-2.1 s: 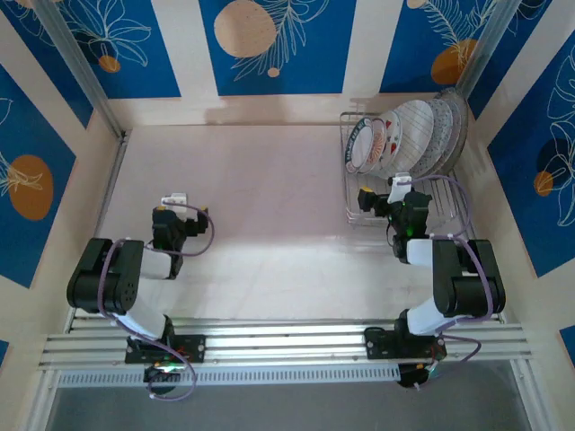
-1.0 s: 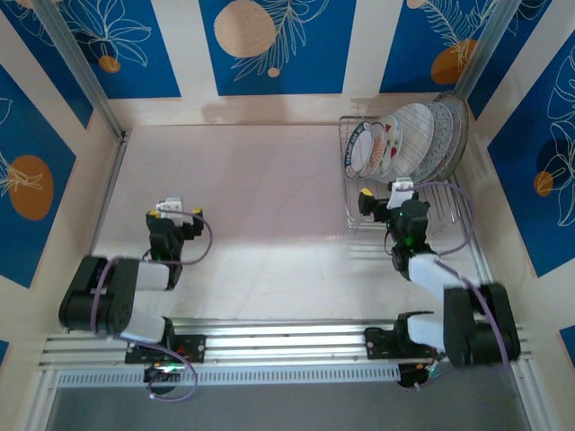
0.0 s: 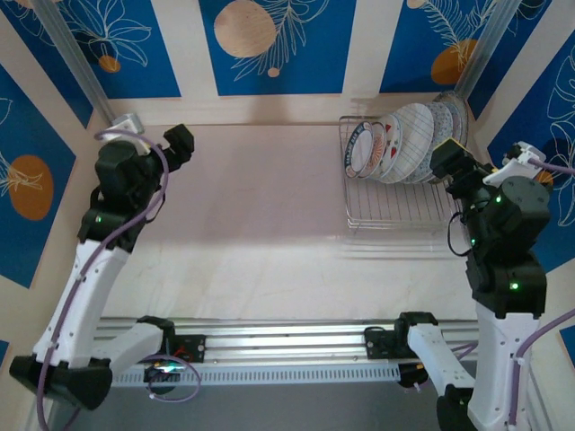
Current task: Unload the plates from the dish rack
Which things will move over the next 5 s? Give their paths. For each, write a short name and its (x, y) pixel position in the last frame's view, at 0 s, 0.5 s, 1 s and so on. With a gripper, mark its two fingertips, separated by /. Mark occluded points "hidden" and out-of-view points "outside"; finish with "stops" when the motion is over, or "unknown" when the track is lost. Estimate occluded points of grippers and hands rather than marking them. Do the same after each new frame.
robot's left gripper: (150, 143)/(182, 128) (230, 162)/(262, 155) (256, 165)/(289, 167) (241, 173)/(274, 180) (237, 175)/(269, 187) (238, 177)/(270, 189) (234, 182)/(265, 193) (233, 183)/(264, 193) (233, 185)/(264, 193) (230, 185)/(261, 192) (227, 186)/(257, 192)
robot's right gripper: (451, 141)/(485, 163) (445, 98)/(487, 120) (448, 109)/(486, 128) (462, 140)/(488, 154) (461, 141)/(479, 151) (462, 137)/(474, 144) (461, 135)/(471, 140) (463, 136)/(470, 139) stops

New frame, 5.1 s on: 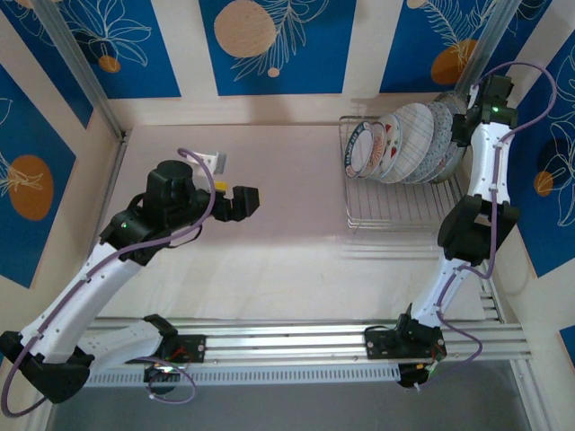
grey speckled plate: (447, 139) (447, 139) (446, 139) (446, 140) (450, 147) (453, 149) (455, 148) (462, 140) (474, 130) (486, 127) (486, 123)
multicoloured patterned plate: (436, 142) (436, 142) (436, 142) (436, 143) (439, 149) (441, 153) stops
robot's right gripper: (466, 134)/(470, 134) (465, 132)/(469, 133) (462, 134)/(465, 134) (465, 133)/(468, 133) (470, 138)/(474, 138) (472, 137)/(475, 137) (475, 130)/(478, 131) (486, 115)/(489, 116) (507, 99)/(510, 100) (522, 99)/(525, 99) (519, 102)/(522, 102)

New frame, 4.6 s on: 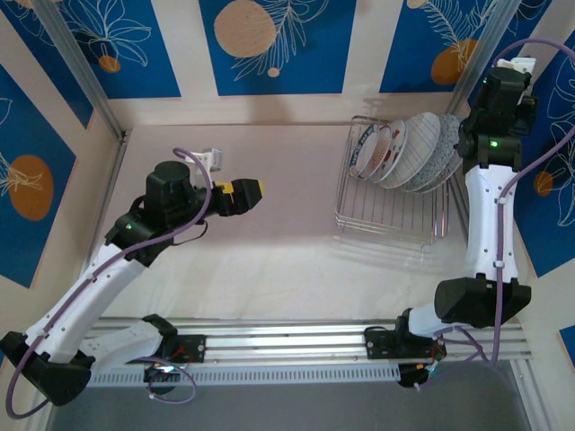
grey speckled plate: (489, 127) (485, 121) (465, 105) (432, 100) (349, 136) (313, 156) (308, 163) (305, 165) (304, 165) (300, 165) (287, 162)
robot's left gripper: (236, 186)/(261, 185) (238, 185)/(263, 184) (248, 186)/(269, 183) (263, 194)/(281, 185) (275, 195)/(286, 182) (277, 189)/(278, 176) (282, 184)/(281, 173) (283, 181)/(282, 174) (277, 178)/(276, 175) (273, 178)/(272, 175) (259, 173)/(258, 171)
robot's right gripper: (525, 101)/(528, 102) (521, 100)/(524, 100) (537, 86)/(541, 86) (455, 75)/(458, 75) (358, 112)/(361, 112) (346, 128)/(348, 128) (342, 135)/(345, 135) (343, 135)/(345, 136) (346, 142)/(348, 142) (337, 138)/(349, 145) (325, 125)/(345, 137)

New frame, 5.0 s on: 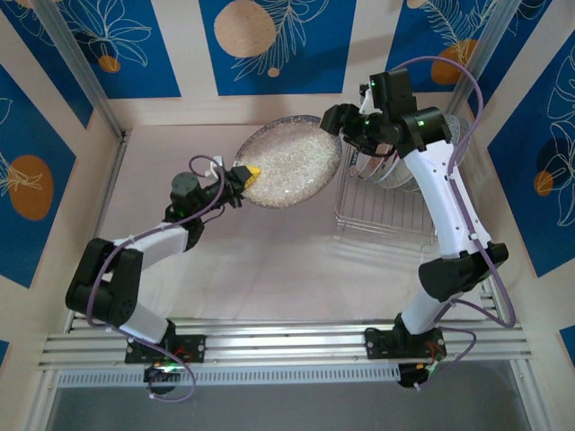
grey speckled plate: (287, 162) (266, 170) (245, 180) (233, 193) (236, 194) (244, 178) (241, 168) stops
robot's left gripper: (259, 173)/(258, 171) (234, 176)/(233, 173) (222, 195)/(222, 192) (209, 206)/(210, 204) (215, 210)/(216, 207) (226, 190)/(226, 187) (221, 180)/(222, 177) (219, 176)/(219, 174) (218, 178)/(219, 171) (216, 182)/(219, 171) (214, 188)/(218, 176)
robot's right gripper: (325, 126)/(345, 137) (318, 122)/(339, 132) (315, 139)/(335, 147) (307, 162)/(323, 164) (309, 167)/(324, 166) (309, 169)/(325, 168) (310, 173)/(326, 172) (305, 172)/(323, 173) (307, 173)/(325, 174) (309, 171)/(328, 173) (312, 171)/(331, 173)

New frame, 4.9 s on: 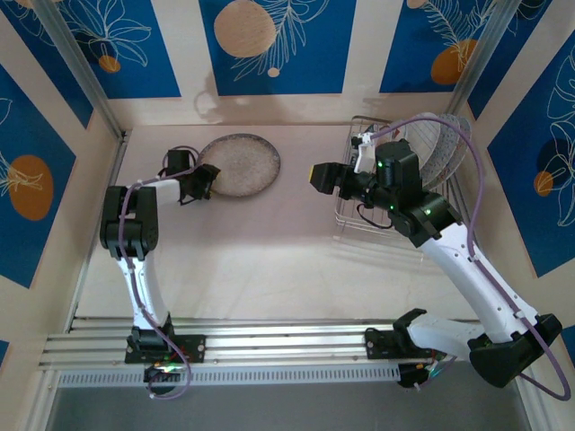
robot's left gripper: (214, 187)/(219, 175) (211, 192)/(217, 178) (205, 198)/(214, 180) (202, 190)/(217, 168) (228, 190)/(247, 174) (230, 186)/(247, 176) (235, 182)/(250, 175) (236, 178)/(251, 172) (238, 177)/(252, 171) stops
robot's right gripper: (311, 171)/(331, 173) (314, 172)/(334, 174) (330, 163)/(353, 167) (419, 138)/(442, 150) (462, 142)/(478, 155) (460, 154)/(471, 165) (462, 157)/(470, 165) (458, 157)/(465, 163) (453, 159)/(459, 165) (450, 158)/(457, 163) (451, 161)/(455, 163)

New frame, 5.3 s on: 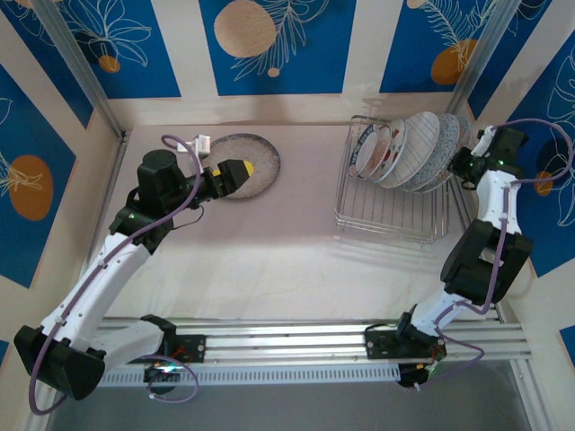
multicoloured patterned plate: (442, 154) (441, 154) (445, 154) (454, 155) (465, 155) (483, 153) (480, 158) (484, 182) (422, 192) (380, 182) (363, 179)
robot's left gripper: (239, 174)/(252, 168) (240, 171)/(253, 165) (242, 170)/(255, 164) (243, 170)/(256, 164) (244, 170)/(256, 164) (248, 171)/(261, 167) (268, 186)/(280, 180) (297, 200)/(310, 193) (307, 215)/(319, 203) (319, 213)/(326, 199) (324, 207)/(328, 196)
robot's right gripper: (454, 162)/(456, 163) (455, 161)/(456, 161) (460, 163)/(461, 163) (468, 161)/(469, 162) (485, 162)/(487, 163) (498, 163)/(499, 164) (495, 177)/(496, 177) (499, 206)/(501, 207) (449, 212)/(450, 213) (413, 197)/(413, 198) (394, 190)/(395, 191)

